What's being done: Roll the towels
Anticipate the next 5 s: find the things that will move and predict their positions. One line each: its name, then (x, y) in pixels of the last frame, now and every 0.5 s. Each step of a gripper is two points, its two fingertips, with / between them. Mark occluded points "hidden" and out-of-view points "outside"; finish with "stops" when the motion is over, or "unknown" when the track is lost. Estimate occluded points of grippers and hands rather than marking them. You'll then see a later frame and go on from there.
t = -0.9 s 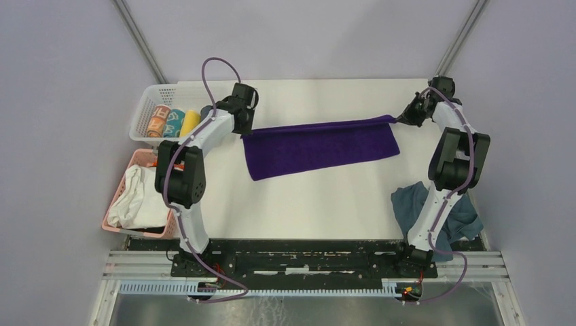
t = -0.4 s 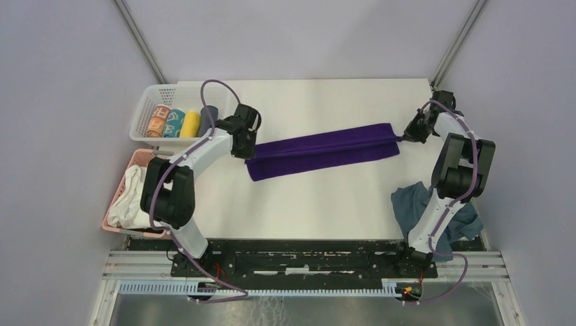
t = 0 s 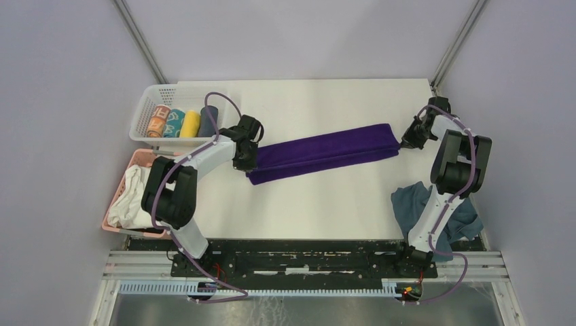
robot's left gripper: (248, 170)/(248, 170) (249, 169)/(249, 169) (250, 182)/(250, 182) (242, 175)/(258, 175) (246, 167)/(254, 166) (237, 161)/(242, 159) (246, 155)/(256, 151) (250, 159)/(262, 156) (240, 158)/(255, 154) (219, 148)/(242, 145) (214, 150)/(239, 147)
robot's right gripper: (401, 146)/(401, 146) (405, 140)/(405, 140) (403, 155)/(403, 155) (400, 143)/(409, 149) (383, 130)/(388, 133) (383, 131)/(387, 134) (388, 123)/(395, 128) (387, 142)/(397, 144) (387, 143)/(397, 144) (390, 141)/(400, 140) (389, 147)/(399, 147)

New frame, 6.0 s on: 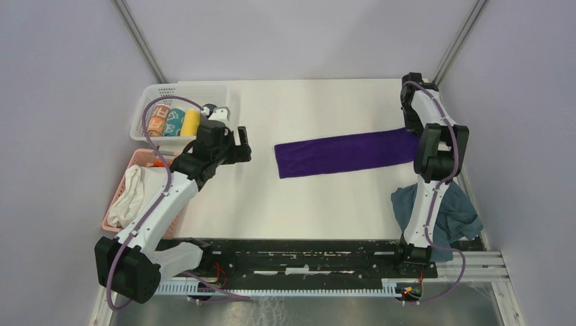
purple towel: (349, 153) (338, 154) (327, 155) (319, 156) stops
robot's left gripper: (226, 152)/(250, 150) (241, 162)/(262, 157) (256, 165)/(271, 159) (269, 172)/(278, 168) (275, 172)/(280, 170) (278, 172)/(281, 171) (280, 172)/(281, 171) (280, 172)/(281, 171) (279, 172)/(281, 171) (266, 170)/(272, 168) (283, 159)/(289, 157)
robot's right gripper: (420, 137)/(420, 137) (370, 138)/(370, 138) (328, 148)/(328, 148) (309, 143)/(309, 143) (297, 146)/(297, 146) (292, 155)/(292, 155) (292, 152)/(292, 152) (287, 152)/(287, 152) (283, 158)/(288, 158) (305, 147)/(314, 148) (335, 152)/(340, 155)

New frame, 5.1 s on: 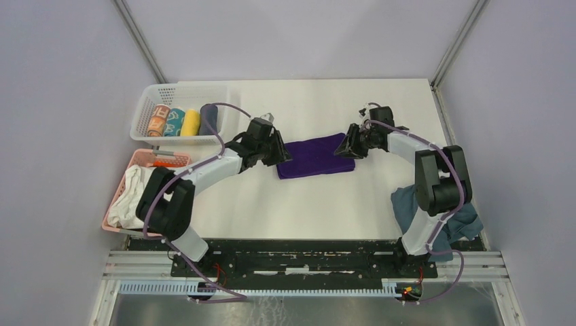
purple towel: (315, 156) (315, 156) (314, 158) (313, 158) (311, 158) (310, 160) (310, 162) (308, 163) (304, 159) (303, 160) (302, 163)
robot's left gripper: (284, 159)/(291, 157) (287, 174)/(289, 174) (285, 165)/(290, 163) (283, 162)/(286, 160) (279, 161)/(284, 157) (286, 166)/(294, 162) (276, 178)/(279, 176) (269, 150)/(276, 147) (264, 133)/(278, 130) (281, 155)/(294, 154) (277, 151)/(291, 149)
robot's right gripper: (335, 153)/(341, 155) (347, 158)/(350, 161) (343, 135)/(345, 139) (331, 134)/(334, 138) (346, 131)/(348, 135) (331, 145)/(333, 148) (336, 172)/(338, 176) (317, 187)/(321, 190) (331, 166)/(340, 166) (329, 169)/(336, 168) (323, 186)/(331, 184)

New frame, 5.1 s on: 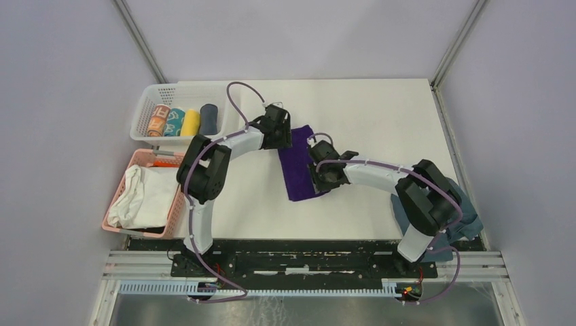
purple towel: (301, 163) (297, 165) (293, 166) (292, 167) (291, 167) (291, 167) (291, 167) (291, 167) (291, 170) stops
robot's left gripper: (275, 146)/(289, 144) (271, 140)/(287, 139) (247, 154)/(268, 148) (228, 187)/(247, 175) (243, 195)/(257, 181) (254, 198)/(267, 185) (257, 200)/(269, 188) (261, 200)/(271, 189) (265, 200)/(274, 190) (266, 202)/(275, 192) (263, 201)/(269, 194)
robot's right gripper: (316, 191)/(324, 189) (299, 195)/(310, 188) (301, 199)/(309, 188) (282, 203)/(288, 192) (289, 203)/(295, 190) (302, 210)/(306, 199) (299, 206)/(305, 195) (296, 208)/(301, 198) (292, 204)/(292, 204) stops

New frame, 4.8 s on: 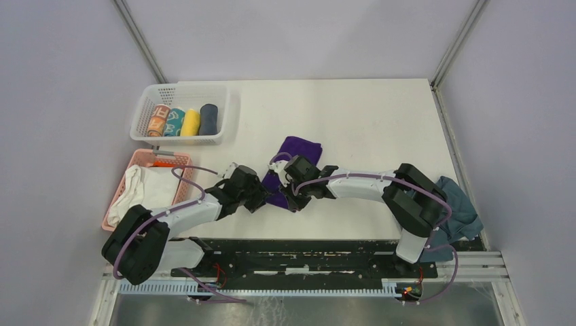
robot's left gripper: (264, 201)/(272, 193) (260, 198)/(261, 197) (260, 198)/(260, 198) (260, 198)/(260, 197) (260, 196)/(260, 195) (259, 193)/(260, 191) (248, 188)/(257, 177) (249, 198)/(259, 186) (256, 199)/(263, 190) (260, 195)/(267, 186) (261, 194)/(268, 186)
robot's right gripper: (290, 207)/(290, 207) (290, 208)/(290, 208) (283, 207)/(287, 200) (284, 214)/(288, 205) (286, 210)/(288, 206) (286, 206)/(286, 206) (288, 202)/(288, 202) (289, 201)/(289, 201) (289, 200)/(289, 200) (289, 200)/(289, 200) (291, 195)/(295, 193)

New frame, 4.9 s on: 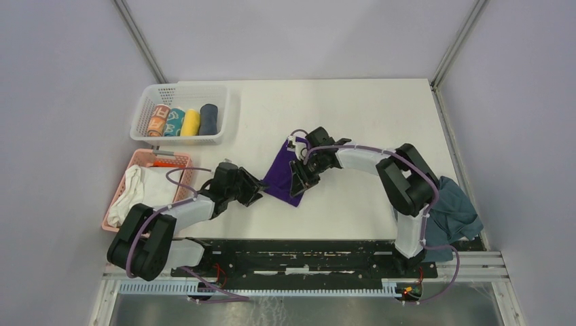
purple towel: (292, 171) (292, 171) (292, 171) (292, 171) (293, 171) (291, 171) (283, 179) stops
robot's left gripper: (261, 194)/(268, 186) (262, 193)/(267, 186) (262, 193)/(267, 186) (262, 192)/(268, 185) (265, 189)/(270, 181) (265, 188)/(268, 183) (248, 202)/(255, 194) (244, 205)/(256, 191) (253, 200)/(264, 187) (260, 192)/(262, 190) (259, 191)/(260, 190)
robot's right gripper: (291, 195)/(294, 194) (284, 206)/(288, 199) (286, 203)/(290, 195) (288, 204)/(292, 196) (290, 202)/(293, 194) (291, 198)/(292, 196) (279, 212)/(279, 212) (280, 206)/(280, 206) (281, 206)/(281, 206) (282, 206)/(283, 206) (278, 208)/(284, 198)

